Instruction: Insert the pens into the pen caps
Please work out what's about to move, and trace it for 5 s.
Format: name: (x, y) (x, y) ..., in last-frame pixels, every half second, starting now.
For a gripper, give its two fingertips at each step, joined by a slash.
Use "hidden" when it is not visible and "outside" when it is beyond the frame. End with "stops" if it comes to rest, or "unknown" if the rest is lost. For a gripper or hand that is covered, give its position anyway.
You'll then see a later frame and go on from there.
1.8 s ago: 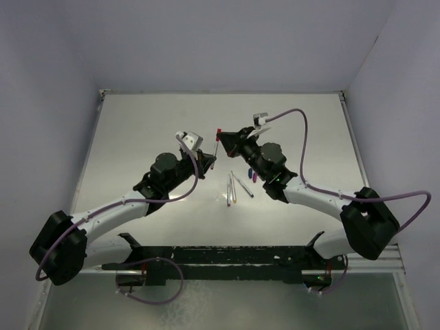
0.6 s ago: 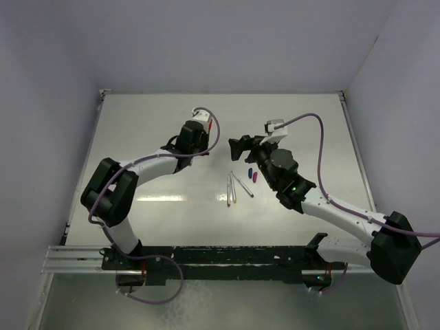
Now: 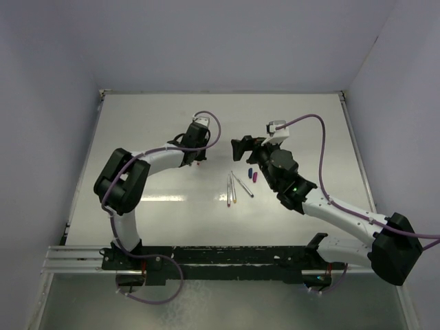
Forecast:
white pen with magenta end: (228, 190) (228, 190) (228, 190) (228, 190) (228, 190) (228, 190) (228, 190) (228, 190) (226, 189) (224, 182) (230, 165)
robot's left gripper: (200, 154)/(200, 154) (198, 155)/(199, 155) (197, 156)/(201, 156) (196, 141)/(202, 141) (188, 154)/(193, 155) (187, 169)/(192, 170) (186, 172)/(192, 173) (187, 172)/(192, 173) (187, 172)/(192, 173) (187, 170)/(193, 171) (206, 164)/(212, 166)
robot's right gripper: (233, 140)/(256, 137) (233, 140)/(256, 138) (233, 140)/(257, 139) (235, 146)/(258, 145) (230, 167)/(244, 165) (220, 181)/(228, 179) (222, 184)/(229, 182) (224, 187)/(230, 186) (224, 186)/(224, 185) (216, 174)/(216, 174) (231, 152)/(232, 151)

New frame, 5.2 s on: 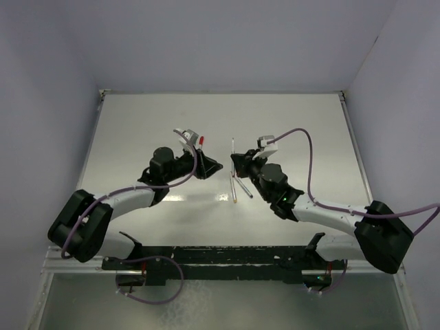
white pen with magenta end: (232, 157) (230, 153) (230, 152) (228, 152) (226, 153) (224, 154) (223, 153) (218, 157) (215, 165) (218, 169) (221, 173)
robot's left gripper: (217, 162)/(222, 165) (224, 163)/(228, 168) (226, 162)/(230, 166) (226, 161)/(230, 165) (227, 159)/(230, 162) (228, 159)/(228, 159) (225, 159)/(225, 159) (219, 163)/(219, 163) (215, 172)/(215, 172) (221, 178)/(221, 178) (220, 180)/(220, 180)
robot's right gripper: (233, 154)/(233, 154) (230, 149)/(230, 149) (230, 148)/(230, 148) (229, 148)/(229, 148) (225, 149)/(225, 149) (224, 150)/(224, 150) (228, 149)/(231, 148) (251, 137)/(272, 137) (258, 160)/(264, 160) (254, 170)/(260, 171) (254, 173)/(259, 174)

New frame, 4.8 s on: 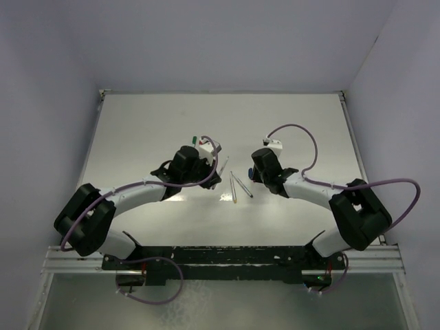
white pen with magenta end: (221, 173) (221, 174) (221, 174) (222, 174) (223, 175) (225, 173) (231, 170) (238, 165) stops
magenta pen cap: hidden hidden hidden hidden hidden hidden (256, 150) (253, 140) (250, 140) stops
robot's left gripper: (220, 179)/(220, 179) (220, 181)/(220, 181) (221, 181)/(221, 181) (222, 181)/(222, 181) (223, 181)/(223, 181) (223, 181)/(223, 181) (229, 178)/(229, 178) (239, 172)/(239, 172) stops
robot's right gripper: (254, 172)/(259, 173) (254, 173)/(259, 174) (254, 174)/(258, 174) (254, 174)/(259, 175) (257, 174)/(259, 174) (256, 170)/(258, 170) (259, 144)/(261, 144) (253, 134)/(254, 134) (251, 135)/(252, 135) stops

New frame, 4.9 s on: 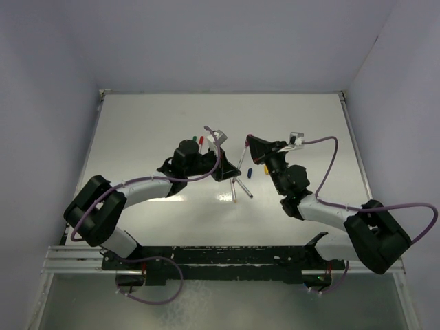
white pen with magenta end: (240, 164) (239, 162) (237, 159) (231, 154) (224, 151) (216, 144) (210, 144) (206, 149) stops
magenta pen cap: (247, 140) (244, 142) (241, 142) (233, 137) (227, 135) (219, 129) hidden hidden hidden hidden hidden
robot's left gripper: (241, 172)/(241, 172) (240, 170)/(240, 170) (239, 163)/(239, 163) (232, 158)/(232, 158) (226, 155)/(226, 155) (218, 145)/(218, 145) (211, 150)/(211, 150) (206, 154)/(206, 154) (205, 154)/(207, 154) (204, 154)/(207, 154) (203, 141)/(207, 142)
robot's right gripper: (249, 136)/(250, 136) (246, 138)/(247, 138) (240, 139)/(241, 139) (232, 135)/(233, 135) (226, 134)/(227, 134) (220, 138)/(230, 136) (244, 129)/(259, 129) (242, 140)/(257, 140) (238, 153)/(252, 152) (237, 166)/(245, 164) (231, 176)/(237, 174)

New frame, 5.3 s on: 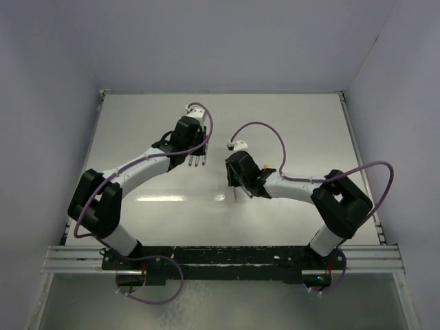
white pen with yellow end: (233, 188) (233, 188) (232, 187) (229, 185) (235, 169) (244, 155) (242, 152) (238, 150) (236, 150) (233, 152) (231, 159)
robot's left gripper: (201, 145)/(205, 146) (203, 146)/(207, 147) (204, 148)/(208, 148) (204, 148)/(208, 148) (202, 151)/(207, 152) (227, 152)/(232, 155) (236, 153)/(240, 157) (238, 153)/(241, 156) (240, 154)/(240, 155) (237, 156)/(237, 156) (229, 167)/(229, 167)
robot's right gripper: (228, 177)/(234, 175) (228, 181)/(233, 180) (229, 182)/(231, 182) (226, 183)/(226, 183) (228, 159)/(228, 159) (247, 148)/(247, 148) (243, 145)/(243, 145) (238, 144)/(238, 144) (237, 144)/(237, 144) (238, 144)/(245, 143) (267, 143)/(277, 145)

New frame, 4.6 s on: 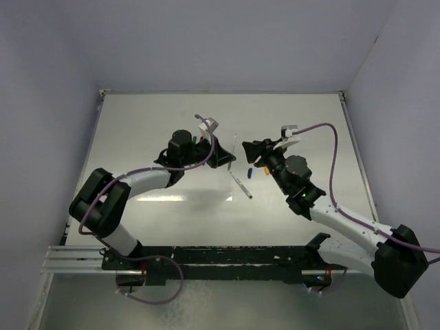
white pen with yellow end: (232, 153) (230, 162) (229, 169) (230, 171) (230, 171) (230, 171) (231, 170) (235, 167) (244, 164) (245, 163) (245, 160)
yellow pen cap: (267, 169) hidden hidden hidden (267, 169) (267, 169) (267, 165) (264, 140) (257, 132) (254, 135) (253, 136)
robot's left gripper: (235, 157)/(235, 157) (230, 170)/(230, 170) (230, 175)/(230, 175) (231, 176)/(231, 176) (231, 175)/(231, 175) (231, 175)/(231, 175) (231, 175)/(231, 175) (238, 172)/(238, 172) (247, 168)/(247, 168) stops
robot's right gripper: (244, 142)/(253, 141) (269, 155)/(278, 156) (264, 170)/(272, 170) (263, 168)/(270, 168) (264, 167)/(270, 168) (267, 167)/(267, 167) (267, 164)/(267, 164) (264, 139)/(264, 139) (258, 129)/(258, 129) (254, 132)/(254, 132) (254, 133)/(254, 133)

